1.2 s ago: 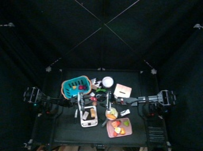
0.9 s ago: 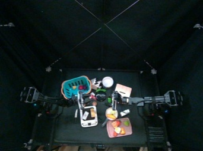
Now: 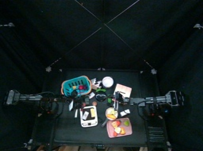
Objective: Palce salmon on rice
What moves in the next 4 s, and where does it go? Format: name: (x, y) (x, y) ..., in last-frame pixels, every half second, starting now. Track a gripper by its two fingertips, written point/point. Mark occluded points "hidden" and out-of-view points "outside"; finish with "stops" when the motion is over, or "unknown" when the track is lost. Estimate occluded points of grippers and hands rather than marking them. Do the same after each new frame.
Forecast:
left gripper: (82, 110)/(84, 104) (81, 106)/(83, 101) (79, 104)/(81, 100) (78, 110)/(81, 106) (82, 117)/(86, 111) (83, 120)/(87, 112) stops
right gripper: (109, 102)/(109, 99) (109, 102)/(109, 99) (109, 103)/(109, 100) (110, 103)/(110, 100) (112, 104)/(112, 101) stops

